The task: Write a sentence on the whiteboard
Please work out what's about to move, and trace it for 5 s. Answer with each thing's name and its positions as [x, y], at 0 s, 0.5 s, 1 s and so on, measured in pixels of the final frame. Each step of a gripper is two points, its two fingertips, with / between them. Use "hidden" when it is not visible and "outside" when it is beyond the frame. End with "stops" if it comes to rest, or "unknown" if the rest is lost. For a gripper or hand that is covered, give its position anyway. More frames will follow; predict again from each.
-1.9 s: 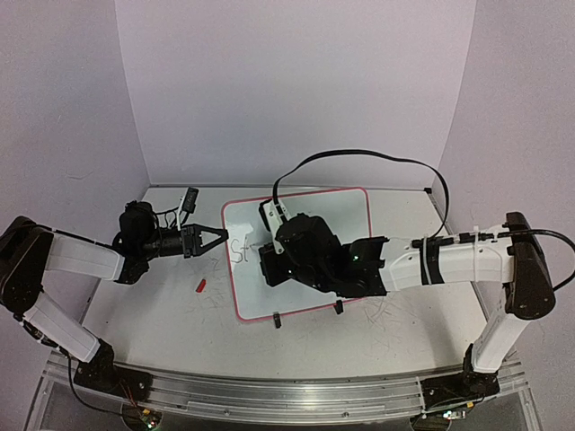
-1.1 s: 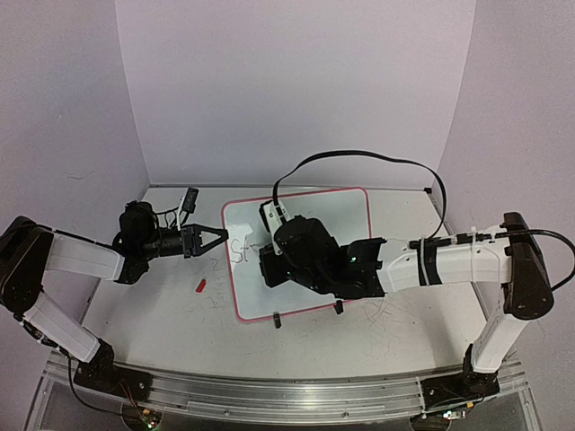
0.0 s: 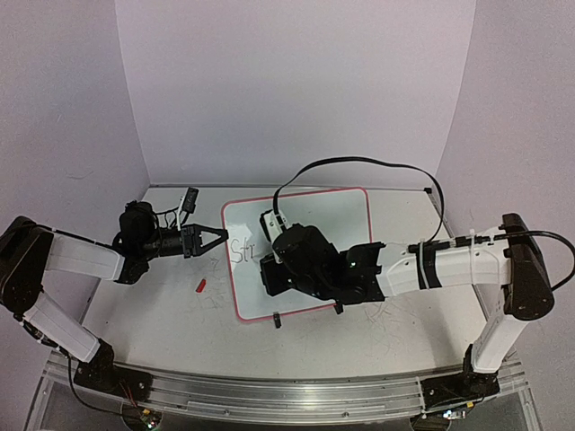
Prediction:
red whiteboard marker: [268, 261] [268, 262] [265, 259] [266, 256] [267, 254] [299, 240] [291, 243] [286, 248] [279, 248] stops
right gripper: [261, 262]/[264, 259] [261, 263]/[264, 260] [258, 260]/[261, 256] [258, 257]/[262, 253] [260, 255]/[263, 251] [292, 240]/[296, 236] [284, 244]/[287, 240] [279, 249]/[282, 245] [272, 249]/[275, 245] stops

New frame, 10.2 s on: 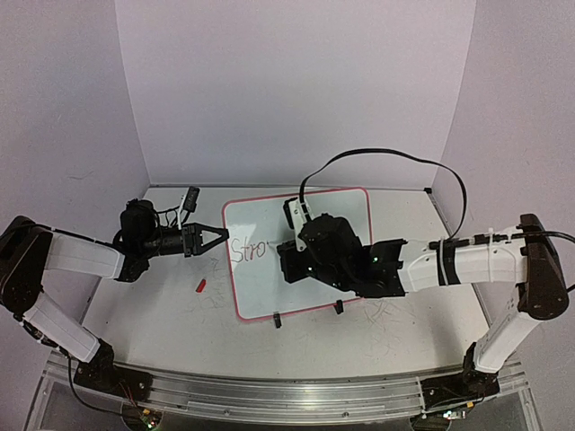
red whiteboard marker: [285, 247] [284, 255] [284, 253] [285, 250] [286, 247] [286, 248] [286, 254] [287, 259] [291, 254] [295, 248] [292, 248]
right gripper: [278, 248]/[281, 244] [277, 255]/[280, 252] [277, 253]/[281, 250] [278, 251]/[281, 247] [278, 248]/[282, 244] [279, 249]/[283, 245] [279, 255]/[283, 251] [280, 259]/[283, 256] [284, 254]/[287, 250] [288, 249]/[291, 244] [285, 248]/[288, 244]

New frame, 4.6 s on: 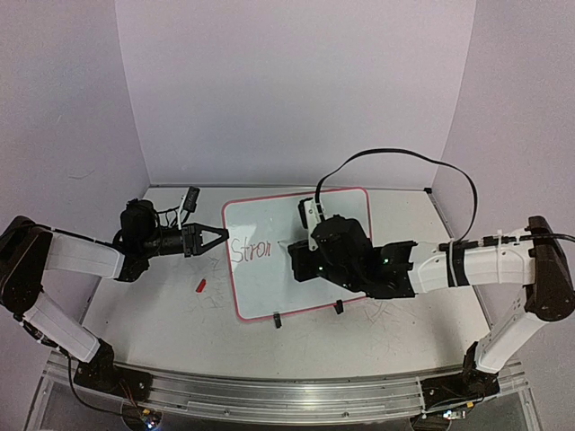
red whiteboard marker: [296, 247] [291, 248] [290, 253] [290, 258] [292, 251] [293, 247] [293, 255] [289, 268] [302, 268] [309, 258] [311, 256]
right gripper: [288, 248]/[292, 243] [284, 248]/[287, 244] [283, 253]/[287, 250] [283, 259]/[287, 255] [285, 251]/[289, 247] [286, 247]/[289, 243] [286, 255]/[289, 251] [282, 269]/[285, 265] [295, 269]/[298, 265] [303, 258]/[306, 254] [304, 256]/[308, 252]

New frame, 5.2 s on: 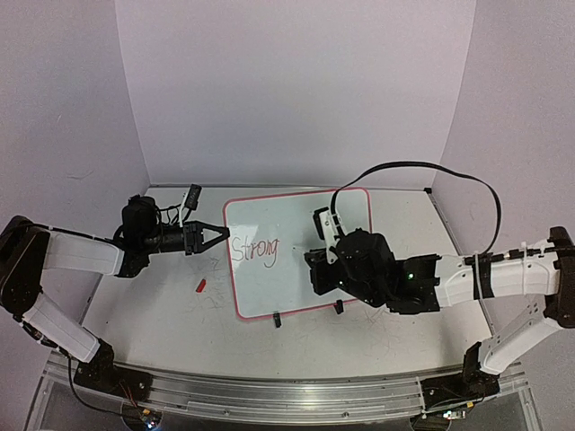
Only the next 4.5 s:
red whiteboard marker: [311, 256] [312, 248] [305, 244] [306, 243] [303, 244] [303, 248] [305, 251] [303, 257] [303, 254] [309, 247]
right gripper: [305, 256]/[309, 251] [305, 247]/[309, 243] [299, 243]/[303, 240] [300, 243]/[304, 239] [296, 244]/[299, 240] [296, 247]/[299, 243] [299, 251]/[303, 247] [297, 256]/[301, 253] [296, 253]/[300, 250] [303, 246]/[307, 242]

